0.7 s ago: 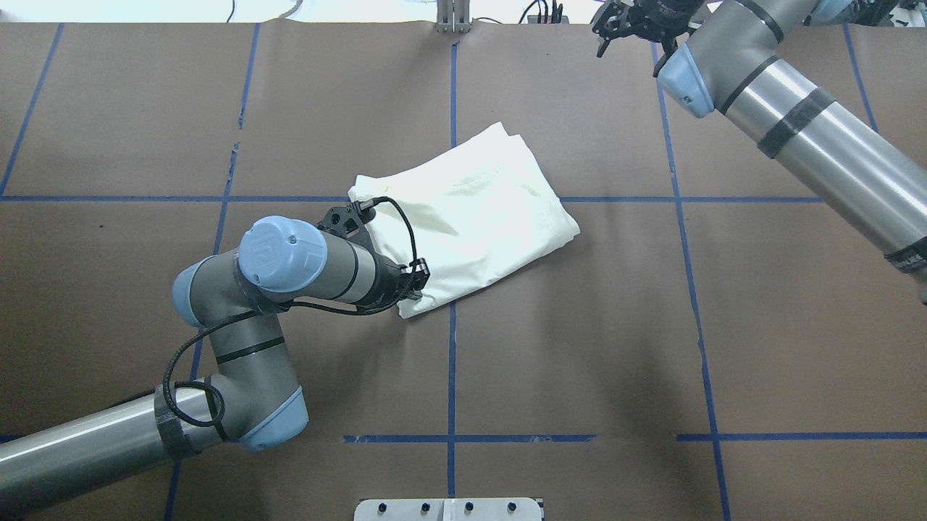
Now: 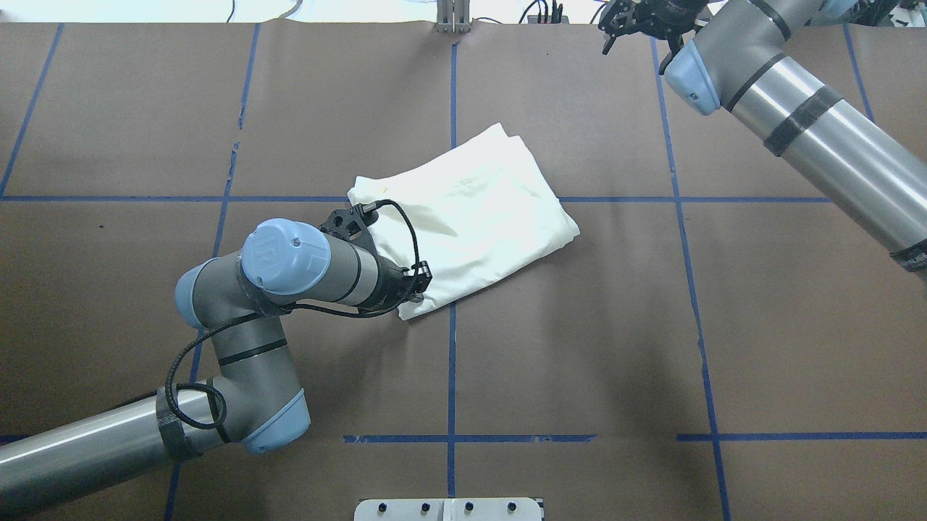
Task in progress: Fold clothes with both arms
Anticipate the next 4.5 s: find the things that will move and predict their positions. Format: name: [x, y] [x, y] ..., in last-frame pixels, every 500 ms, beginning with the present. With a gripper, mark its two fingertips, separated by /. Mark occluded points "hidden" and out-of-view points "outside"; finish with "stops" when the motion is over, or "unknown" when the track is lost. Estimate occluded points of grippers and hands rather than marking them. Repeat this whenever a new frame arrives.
robot's left gripper: [419, 294]/[419, 294] [382, 268]/[412, 257] [258, 199]/[314, 190] [88, 143]/[148, 151] outside outside outside outside stops
robot's right gripper: [607, 54]/[659, 72] [656, 64]/[708, 79] [771, 106]/[824, 113] [917, 171]/outside outside outside outside outside stops

